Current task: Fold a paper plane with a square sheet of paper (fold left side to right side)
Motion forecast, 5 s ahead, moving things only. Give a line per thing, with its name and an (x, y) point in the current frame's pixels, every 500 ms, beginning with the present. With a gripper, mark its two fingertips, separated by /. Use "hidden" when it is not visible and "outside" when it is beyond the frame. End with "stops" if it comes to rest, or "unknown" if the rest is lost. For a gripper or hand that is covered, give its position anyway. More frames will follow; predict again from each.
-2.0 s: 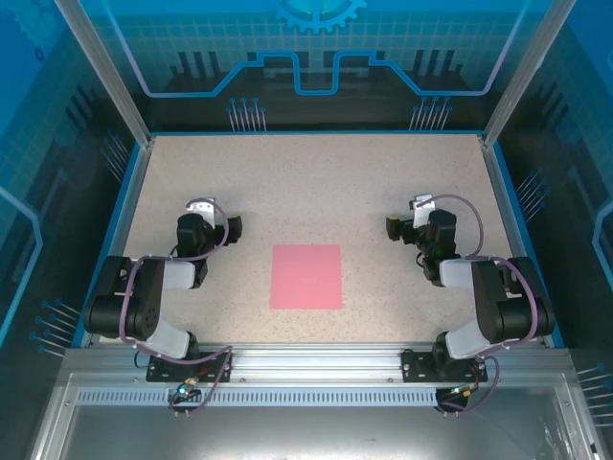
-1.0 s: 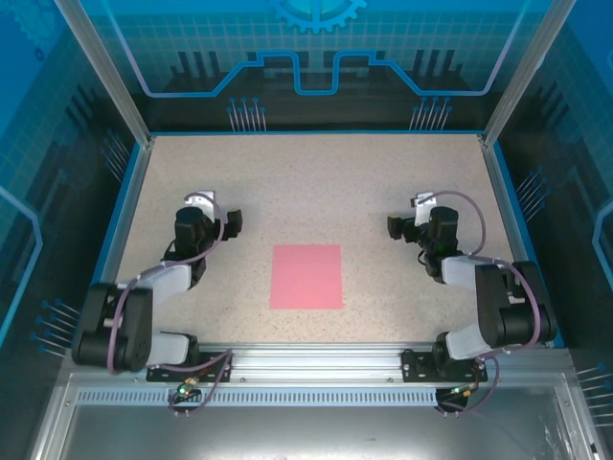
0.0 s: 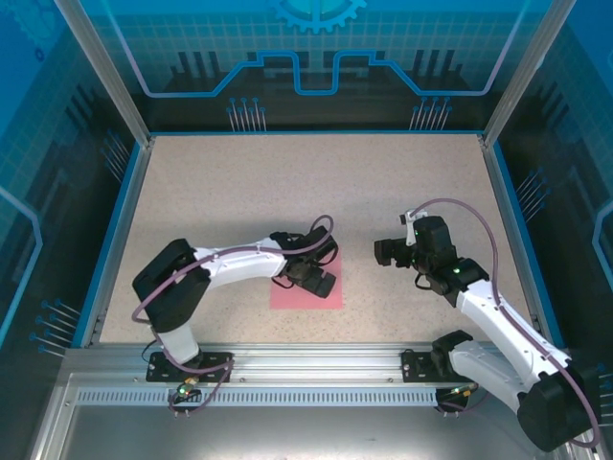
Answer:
pink paper sheet: (306, 277) (309, 274) (315, 257) (319, 247) (319, 247) (319, 245) (318, 239) (317, 234) (318, 237) (318, 241) (319, 246)
robot's left gripper: (293, 272)/(322, 287) (300, 269)/(329, 283) (310, 243)/(338, 257) (296, 242)/(325, 248) (293, 265)/(312, 263) (294, 268)/(308, 267) (292, 266)/(306, 264) (264, 236)/(279, 232) (272, 226)/(284, 226) (287, 230)/(287, 230) (291, 245)/(291, 245)
robot's right gripper: (381, 244)/(415, 240) (385, 245)/(419, 241) (387, 247)/(421, 243) (362, 243)/(393, 238) (326, 226)/(354, 220) (320, 234)/(348, 227) (320, 248)/(333, 244) (317, 242)/(323, 239) (320, 239)/(322, 236) (322, 239)/(328, 234) (341, 234)/(362, 228)

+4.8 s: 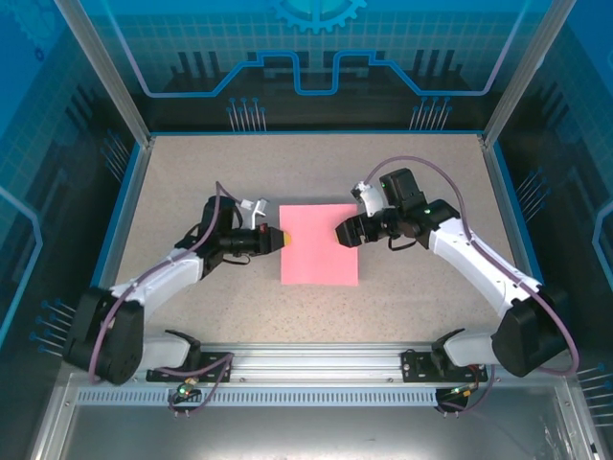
pink paper sheet: (319, 244) (319, 249) (320, 253) (323, 253) (326, 253) (327, 251) (328, 251) stops
robot's left gripper: (289, 240)/(290, 240) (292, 246)/(292, 246) (295, 245)/(303, 241) (314, 245)/(321, 241) (316, 243)/(319, 241) (312, 243)/(318, 240) (306, 254)/(317, 250) (313, 257)/(323, 254) stops
robot's right gripper: (338, 234)/(357, 227) (339, 244)/(345, 243) (336, 257)/(340, 257) (336, 253)/(345, 253) (326, 242)/(335, 244) (326, 248)/(326, 248) (338, 253)/(338, 253) (340, 254)/(344, 254) (358, 243)/(371, 244) (362, 246)/(374, 247) (358, 248)/(370, 249)

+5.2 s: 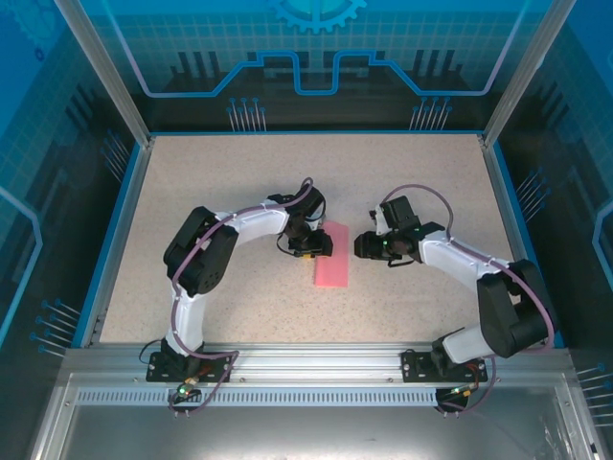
robot's right gripper: (357, 250)/(369, 251) (349, 255)/(356, 256) (343, 252)/(348, 253) (350, 244)/(356, 245) (349, 249)/(354, 250) (348, 250)/(354, 251) (351, 247)/(356, 248) (351, 250)/(355, 251) (344, 253)/(347, 254) (345, 260)/(347, 260) (345, 260)/(347, 260)

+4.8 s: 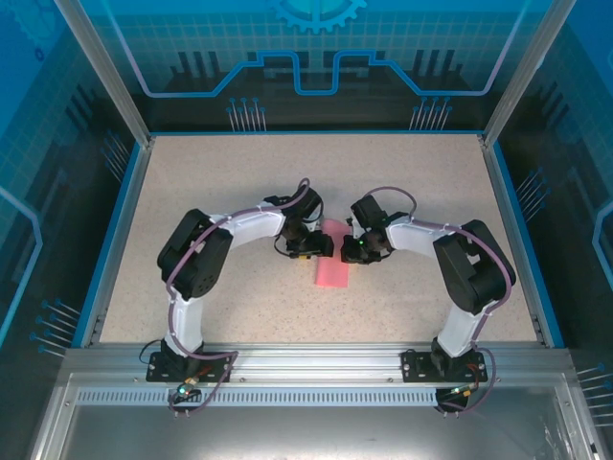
robot's left gripper: (309, 257)/(328, 257) (322, 252)/(329, 251) (314, 254)/(329, 251) stops
robot's right gripper: (345, 260)/(347, 260) (345, 260)/(347, 260) (344, 260)/(347, 260) (343, 260)/(346, 260) (345, 247)/(351, 247) (357, 244)/(364, 244) (354, 246)/(359, 246) (345, 249)/(349, 249) (341, 252)/(345, 252) (342, 253)/(345, 254) (342, 257)/(346, 257)

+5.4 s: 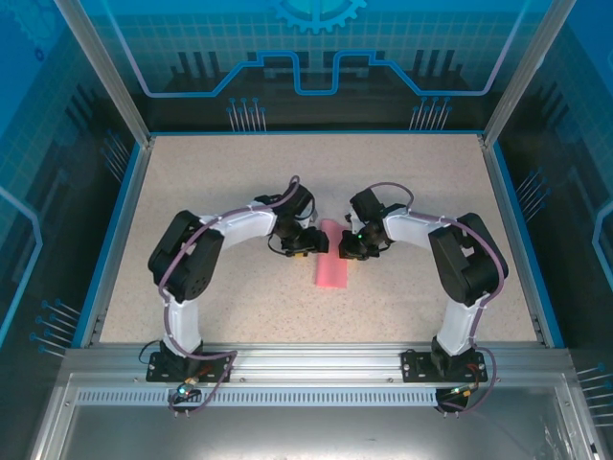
robot's left gripper: (306, 255)/(324, 253) (327, 250)/(333, 248) (322, 262)/(328, 261) (310, 260)/(316, 258) (324, 257)/(330, 256) (322, 260)/(328, 259) (323, 260)/(329, 259) (320, 267)/(327, 266) (319, 285)/(325, 285) (313, 294)/(321, 294) (319, 267)/(326, 266)
robot's right gripper: (343, 257)/(346, 258) (343, 257)/(346, 258) (343, 257)/(347, 258) (343, 258)/(346, 258) (342, 258)/(346, 258) (340, 253)/(343, 254) (330, 239)/(333, 239) (330, 241)/(332, 242) stops

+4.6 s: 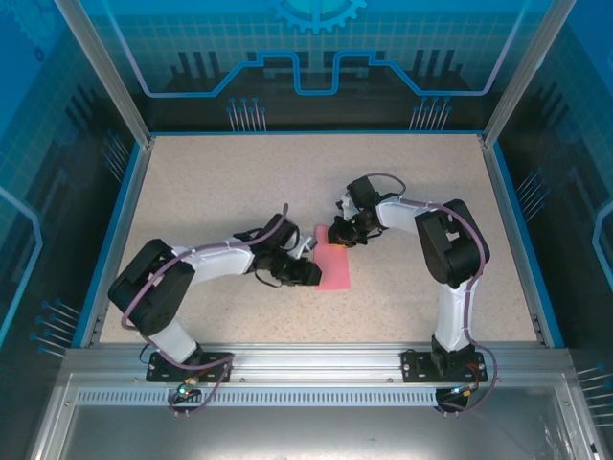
robot's left gripper: (313, 284)/(320, 284) (319, 269)/(326, 268) (319, 269)/(326, 268) (319, 269)/(326, 268) (323, 260)/(331, 259) (323, 255)/(330, 254) (322, 243)/(329, 241) (323, 228)/(331, 225) (320, 224)/(329, 221) (310, 226)/(320, 222) (322, 245)/(332, 241)
robot's right gripper: (330, 244)/(332, 244) (330, 243)/(332, 244) (335, 227)/(346, 228) (341, 274)/(345, 275) (342, 278)/(344, 279) (343, 278)/(345, 278) (343, 278)/(346, 278) (343, 277)/(345, 277) (344, 277)/(347, 277) (353, 260)/(370, 259) (359, 261)/(375, 264)

